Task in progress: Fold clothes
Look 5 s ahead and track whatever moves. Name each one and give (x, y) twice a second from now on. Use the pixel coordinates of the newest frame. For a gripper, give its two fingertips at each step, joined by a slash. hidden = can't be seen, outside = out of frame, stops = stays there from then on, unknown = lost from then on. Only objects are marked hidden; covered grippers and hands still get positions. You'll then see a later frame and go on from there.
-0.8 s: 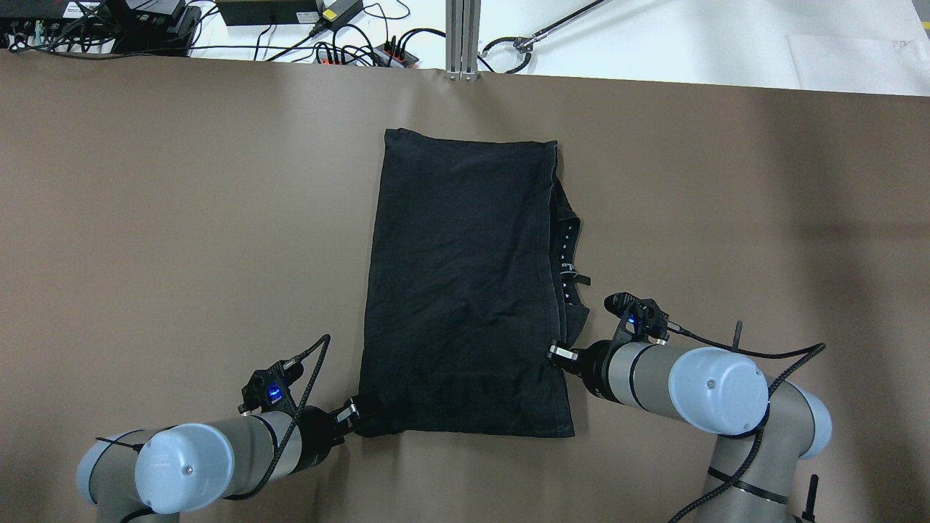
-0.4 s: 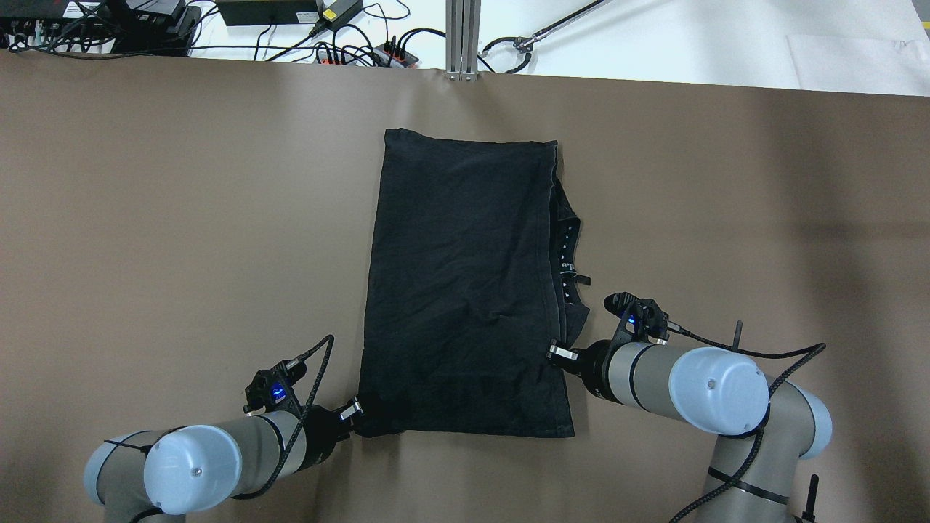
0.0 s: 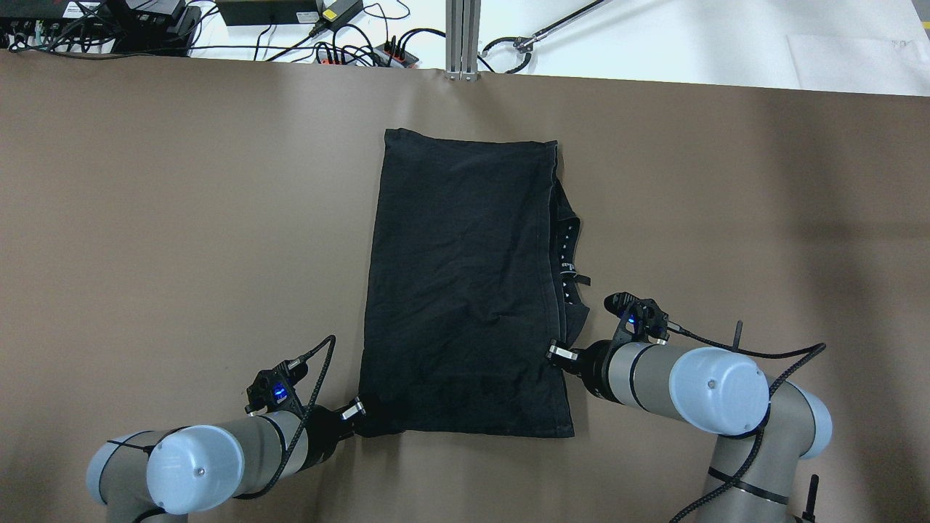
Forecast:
black garment: (471, 288) (474, 293) (477, 300) (480, 331) (483, 335) (478, 311) (475, 294) (478, 286) stops
robot's left gripper: (358, 426)/(385, 408) (377, 416)/(378, 415) (384, 421)/(386, 420) (362, 449)/(363, 447) (375, 317)/(377, 316) (379, 227)/(381, 226) (382, 200)/(383, 199) (370, 202)/(376, 200) (354, 203)/(397, 188) stops
robot's right gripper: (553, 359)/(555, 359) (553, 359)/(555, 360) (565, 373)/(567, 374) (593, 441)/(595, 441) (571, 377)/(573, 378) (576, 309)/(578, 310) (566, 273)/(568, 273) (560, 253)/(564, 254) (530, 228)/(569, 243) (495, 275)/(530, 290) (515, 306)/(515, 307)

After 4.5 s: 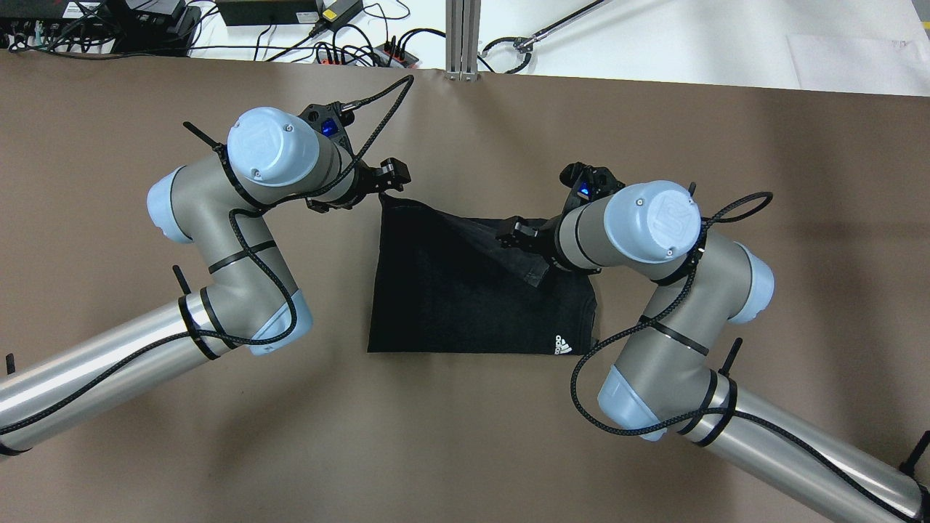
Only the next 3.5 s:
robot's left gripper: (351, 203)/(398, 187) (350, 203)/(397, 186) (349, 203)/(395, 187) (348, 204)/(395, 187) (349, 203)/(396, 187) (342, 196)/(389, 179) (249, 166)/(298, 158) (39, 86)/(100, 98)
robot's right gripper: (496, 280)/(527, 293) (516, 305)/(516, 305) (528, 244)/(528, 244) (563, 182)/(563, 182) (566, 171)/(570, 172) (566, 178)/(607, 185) (705, 214)/(755, 206) (908, 198)/outside

